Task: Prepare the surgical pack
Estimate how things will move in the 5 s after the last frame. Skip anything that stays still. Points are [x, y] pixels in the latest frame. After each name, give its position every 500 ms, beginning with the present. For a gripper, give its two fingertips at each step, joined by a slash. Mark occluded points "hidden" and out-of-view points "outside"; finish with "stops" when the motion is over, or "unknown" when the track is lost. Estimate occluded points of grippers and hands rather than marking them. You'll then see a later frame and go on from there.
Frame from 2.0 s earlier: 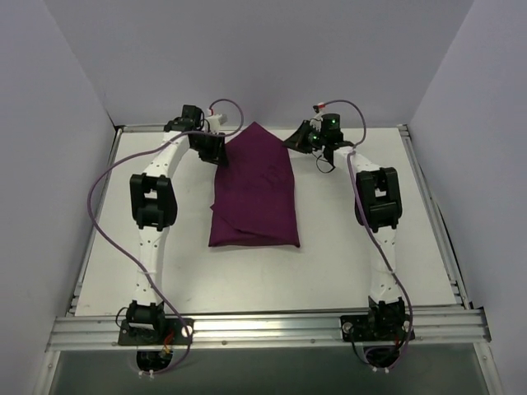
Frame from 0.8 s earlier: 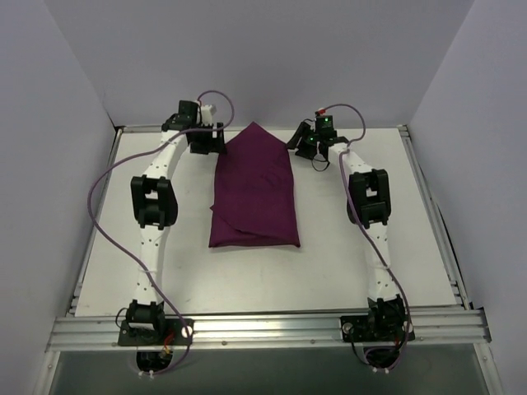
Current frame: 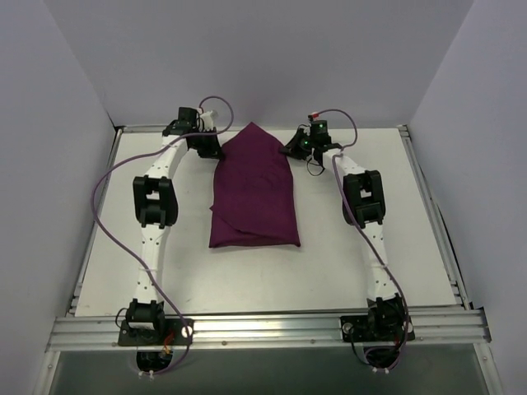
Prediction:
purple cloth-wrapped pack: [254, 191] [253, 181] [253, 192] [251, 200] [249, 208] [247, 215] [246, 214] [246, 214] [245, 212] [245, 208] [245, 214]
robot's left gripper: [225, 156]/[225, 156] [221, 142]/[221, 142] [219, 157]/[219, 157] [213, 192]/[213, 192] [209, 211]/[209, 211] [208, 209]/[208, 209] [208, 208]/[208, 208] [208, 207]/[208, 207] [208, 206]/[208, 206] [207, 202]/[209, 204] [188, 188]/[195, 193]
robot's right gripper: [280, 150]/[280, 150] [282, 141]/[282, 141] [287, 155]/[287, 155] [279, 194]/[279, 194] [285, 186]/[301, 183] [261, 172]/[273, 172] [250, 183]/[251, 184] [256, 171]/[263, 175] [247, 184]/[250, 186] [246, 171]/[246, 171] [232, 188]/[232, 188]

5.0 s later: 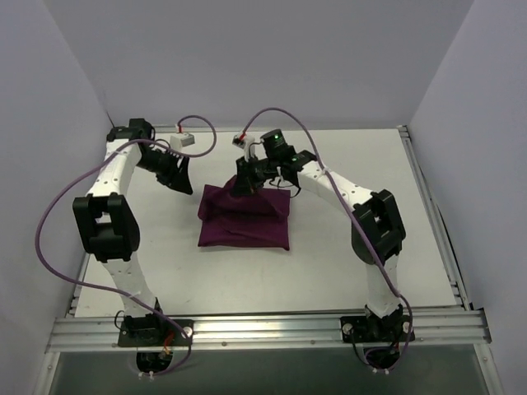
robot's left gripper: [186, 187]/[193, 192] [182, 196]/[191, 202] [194, 199]/[204, 208] [227, 218]/[234, 241] [221, 224]/[225, 247] [212, 231]/[216, 249] [211, 235]/[212, 239] [212, 233]/[214, 239] [212, 231]/[212, 231] stops
robot's right gripper: [231, 193]/[231, 193] [240, 240]/[240, 239] [252, 267]/[259, 256] [265, 243]/[277, 240] [259, 242]/[269, 241] [246, 249]/[254, 248] [245, 246]/[252, 246] [248, 247]/[254, 247] [246, 248]/[251, 248] [231, 241]/[231, 241] [234, 233]/[234, 233]

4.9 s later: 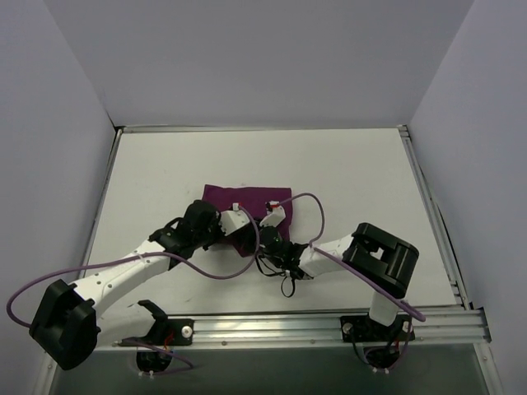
purple cloth-wrapped pack: [245, 217] [245, 216] [243, 213] [238, 210] [237, 210] [236, 210] [234, 210] [231, 211] stops
robot's left gripper: [215, 228]/[215, 229] [217, 229]/[217, 229] [218, 229]/[218, 230] [216, 228]/[222, 244] [228, 207]/[237, 228] [233, 213]/[233, 213] [232, 208]/[232, 208] [230, 213]/[231, 214] [231, 215]/[233, 218] [232, 222]/[236, 236] [234, 232]/[237, 249]
robot's right gripper: [235, 234]/[235, 234] [232, 227]/[232, 227] [248, 217]/[248, 217] [252, 212]/[252, 212] [249, 212]/[249, 212] [249, 212]/[249, 212] [231, 210]/[231, 210] [253, 202]/[253, 202] [255, 205]/[256, 205] [275, 202]/[282, 207] [271, 187]/[284, 189]

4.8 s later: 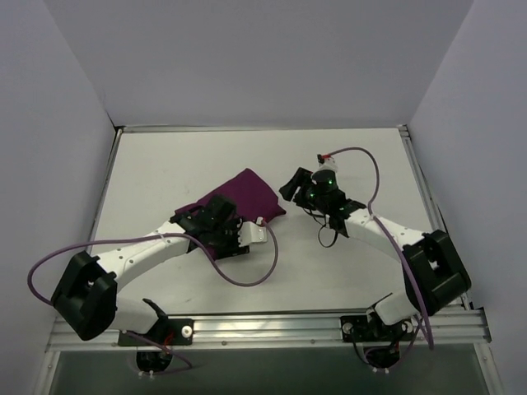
purple cloth-wrapped pack: [231, 214] [231, 214] [231, 214] [231, 214] [240, 210] [254, 204] [307, 183] [338, 181] [356, 182] [372, 183] [373, 179]
robot's left gripper: [234, 237]/[236, 254] [210, 207]/[220, 220] [165, 201]/[186, 210] [163, 222]/[178, 223] [162, 209]/[175, 211] [157, 211]/[171, 214] [153, 208]/[167, 212] [152, 209]/[166, 214] [151, 211]/[166, 216] [151, 212]/[165, 217] [151, 214]/[165, 220]
robot's right gripper: [281, 191]/[293, 195] [266, 196]/[271, 196] [262, 197]/[275, 197] [258, 194]/[267, 193] [261, 193]/[263, 193] [285, 187]/[286, 187] [342, 175]/[343, 175] [369, 178]/[371, 178] [401, 186]/[406, 187] [353, 150]/[374, 154] [332, 175]/[349, 175]

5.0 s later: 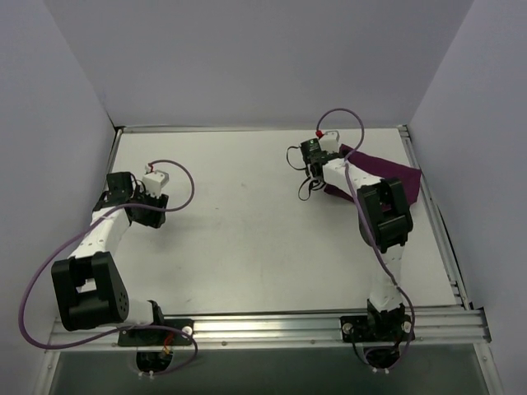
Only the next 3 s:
purple cloth-wrapped pack: [373, 179] [381, 191] [386, 200] stops
robot's left gripper: [151, 214]/[165, 220] [152, 214]/[166, 220] [154, 215]/[168, 221] [155, 215]/[169, 221] [150, 213]/[165, 219] [142, 220]/[159, 226] [138, 228]/[156, 233]
robot's right gripper: [332, 176]/[348, 176] [344, 192]/[345, 192] [353, 212]/[354, 211] [340, 215]/[358, 208] [270, 208]/[297, 196] [258, 242]/[283, 230] [261, 240]/[287, 230]

